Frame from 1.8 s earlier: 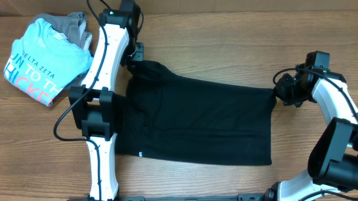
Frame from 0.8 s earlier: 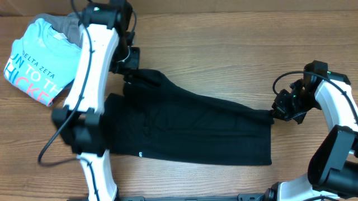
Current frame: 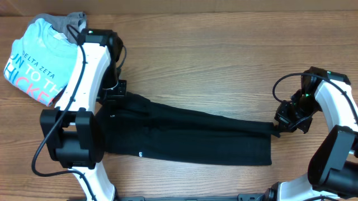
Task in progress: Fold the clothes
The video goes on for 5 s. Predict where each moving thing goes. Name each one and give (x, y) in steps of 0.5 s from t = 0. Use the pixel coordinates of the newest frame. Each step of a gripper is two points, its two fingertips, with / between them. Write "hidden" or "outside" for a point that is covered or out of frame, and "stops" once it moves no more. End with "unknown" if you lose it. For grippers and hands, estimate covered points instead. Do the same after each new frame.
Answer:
robot's left gripper: (110, 109)/(110, 109) (107, 125)/(107, 125) (107, 125)/(107, 125) (104, 125)/(104, 125) (101, 126)/(102, 126) (99, 127)/(102, 126) (100, 130)/(102, 130) (102, 129)/(113, 128) (126, 116)/(134, 115) (144, 135)/(144, 135) (145, 135)/(146, 135)
robot's right gripper: (277, 131)/(278, 131) (272, 138)/(278, 142) (269, 128)/(281, 138) (268, 141)/(268, 141) (270, 141)/(270, 141) (270, 133)/(274, 138) (271, 149)/(271, 149) (268, 132)/(268, 132) (264, 128)/(267, 131) (265, 149)/(266, 149) (262, 129)/(263, 130)

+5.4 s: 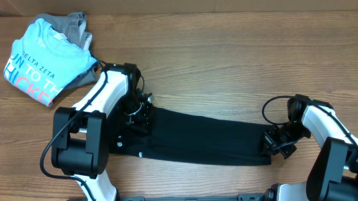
black t-shirt: (180, 136) (180, 136) (180, 135) (180, 135) (179, 135) (180, 136) (185, 135) (185, 131) (173, 126) (173, 126) (175, 123)
robot's left gripper: (147, 131)/(150, 131) (141, 117)/(149, 117) (129, 110)/(142, 110) (130, 114)/(133, 114) (128, 103)/(136, 102) (132, 105)/(144, 104) (144, 113)/(153, 112) (144, 92)/(147, 92) (123, 91)/(129, 88) (120, 77)/(127, 75) (118, 74)/(126, 72)
robot's right gripper: (261, 153)/(261, 153) (262, 124)/(273, 137) (268, 130)/(269, 131) (277, 130)/(282, 135) (263, 127)/(267, 131) (263, 143)/(263, 143) (280, 142)/(280, 142) (285, 109)/(289, 115) (280, 109)/(288, 119) (267, 128)/(276, 141) (269, 125)/(269, 125)

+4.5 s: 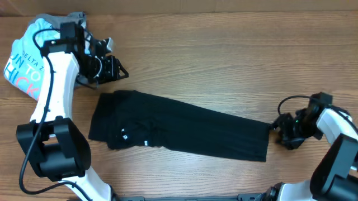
black t-shirt: (173, 126) (175, 123) (179, 121) (182, 118) (182, 118) (185, 118) (188, 118) (180, 119) (173, 119) (170, 119) (170, 119)
robot's left gripper: (120, 77)/(127, 75) (118, 74)/(126, 72) (118, 77)/(126, 75) (118, 91)/(129, 89) (127, 93)/(137, 92) (127, 93)/(137, 91) (127, 93)/(137, 92) (125, 85)/(135, 83) (125, 86)/(135, 85) (123, 89)/(135, 87) (96, 101)/(116, 93)
robot's right gripper: (267, 128)/(276, 141) (269, 125)/(269, 125) (278, 94)/(281, 98) (275, 99)/(280, 112) (267, 110)/(279, 121) (263, 120)/(264, 121) (269, 109)/(269, 109) (223, 115)/(224, 115) (195, 115)/(203, 115) (215, 112)/(217, 113) (185, 133)/(185, 133)

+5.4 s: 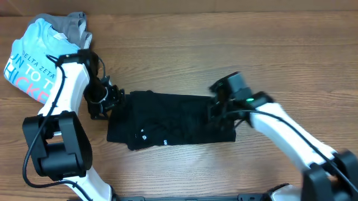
black t-shirt: (170, 119) (176, 120) (182, 120) (185, 120) (185, 121) (173, 121) (169, 118) (182, 121) stops
robot's left gripper: (109, 118)/(128, 110) (117, 123)/(136, 115) (137, 122)/(146, 119) (139, 121)/(154, 116) (144, 119)/(145, 119) (124, 115)/(124, 115) (161, 97)/(161, 97) (168, 114)/(196, 113) (146, 107)/(174, 105) (140, 111)/(169, 112) (131, 104)/(158, 103)
robot's right gripper: (201, 119)/(201, 119) (230, 110)/(230, 110) (230, 110)/(230, 110) (230, 110)/(230, 110) (231, 111)/(231, 111) (231, 112)/(231, 112) (231, 112)/(231, 112) (230, 112)/(231, 112) (217, 110)/(223, 111) (210, 115)/(218, 116) (195, 118)/(208, 120)

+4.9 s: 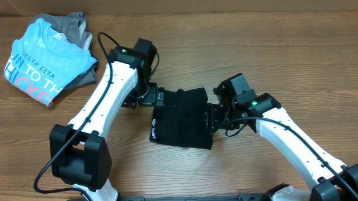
black t-shirt: (181, 119) (187, 120) (191, 122) (191, 122) (191, 122) (193, 122) (181, 112) (112, 56) (53, 59) (46, 67) (48, 67)
robot's left gripper: (129, 106)/(157, 105) (135, 114)/(161, 113) (137, 118)/(164, 116) (149, 120)/(173, 117) (162, 123)/(183, 118) (174, 122)/(189, 116) (178, 122)/(179, 122) (99, 52)/(100, 52) (16, 67)/(34, 51) (2, 78)/(19, 58) (29, 63)/(30, 63)
robot's right gripper: (200, 121)/(212, 122) (182, 125)/(194, 126) (218, 136)/(229, 139) (217, 120)/(219, 120) (208, 131)/(208, 131) (206, 132)/(206, 132) (209, 134)/(209, 134) (211, 116)/(212, 116) (213, 121)/(213, 121) stops

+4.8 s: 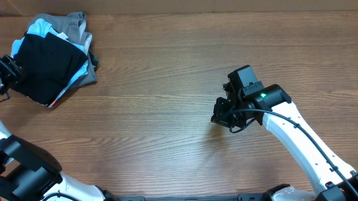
robot's left gripper: (15, 76)/(25, 66) (53, 72)/(56, 69) (33, 55)/(48, 44) (72, 79)/(113, 81) (75, 90)/(117, 89) (79, 86)/(120, 85) stops
robot's right gripper: (213, 120)/(213, 120) (213, 120)/(213, 120) (214, 113)/(215, 113) (228, 90)/(258, 85) (236, 100)/(266, 94) (245, 92)/(278, 86) (260, 109)/(294, 104) (249, 122)/(277, 117) (244, 120)/(271, 115) stops

